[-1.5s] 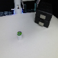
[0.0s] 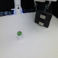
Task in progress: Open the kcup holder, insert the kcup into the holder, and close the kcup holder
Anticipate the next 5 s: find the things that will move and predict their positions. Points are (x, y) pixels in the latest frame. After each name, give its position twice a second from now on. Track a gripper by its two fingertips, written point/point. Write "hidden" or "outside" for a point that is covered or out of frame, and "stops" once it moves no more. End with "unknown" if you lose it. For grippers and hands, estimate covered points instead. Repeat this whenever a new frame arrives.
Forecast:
black k-cup holder drawer with grey handle: (43, 16) (43, 16) (43, 16) (43, 16) (43, 16) (43, 16) (43, 16) (43, 16) (43, 17) (43, 17) (43, 18)
robot gripper: (36, 10)/(45, 12) (38, 12)/(46, 14) (39, 14)/(47, 16) (40, 16)/(46, 18) (39, 17)/(46, 20) (40, 17)/(45, 18) (40, 17)/(45, 18) (40, 17)/(45, 19) (39, 19)/(45, 21) (39, 20)/(45, 22) (38, 22)/(45, 24)

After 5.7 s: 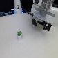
robot gripper: (37, 26)/(44, 28) (37, 27)/(43, 29) (34, 27)/(43, 33) (31, 26)/(39, 34) (28, 26)/(33, 36) (25, 27)/(28, 37) (22, 29)/(23, 39) (20, 31)/(21, 40) (19, 32)/(19, 41) (19, 34)/(19, 38) (19, 35)/(19, 39)

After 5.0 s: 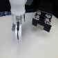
white k-cup with green lid: hidden hidden hidden (33, 18) (38, 14) (42, 12) (44, 13) (44, 14) (44, 15) (44, 15) (44, 12)
robot gripper: (19, 35)/(19, 39) (23, 28)/(24, 32) (27, 21)/(29, 25) (32, 16)/(35, 19) (37, 12)/(41, 14) (41, 10)/(45, 12) (42, 11)/(46, 12) (42, 12)/(46, 14) (42, 13)/(46, 15) (42, 13)/(46, 15) (42, 11)/(47, 12)

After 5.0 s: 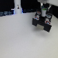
white k-cup with green lid: (44, 12) (43, 14) (43, 15) (43, 16) (43, 18) (42, 18) (42, 18) (42, 18) (42, 18) (42, 18) hidden
robot gripper: (42, 11)/(47, 12) (41, 12)/(46, 13) (41, 13)/(46, 15) (41, 15)/(45, 16) (40, 16)/(46, 17) (40, 14)/(47, 16) (39, 14)/(48, 16) (37, 16)/(46, 19) (35, 22)/(45, 25) (36, 26)/(46, 29) (36, 28)/(45, 29)

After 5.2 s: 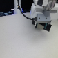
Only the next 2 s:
black k-cup holder drawer with grey handle: (42, 21) (43, 19) (43, 18) (43, 16) (43, 16)
robot gripper: (36, 28)/(45, 29) (39, 26)/(47, 26) (41, 24)/(48, 23) (42, 21)/(48, 20) (42, 19)/(48, 18)

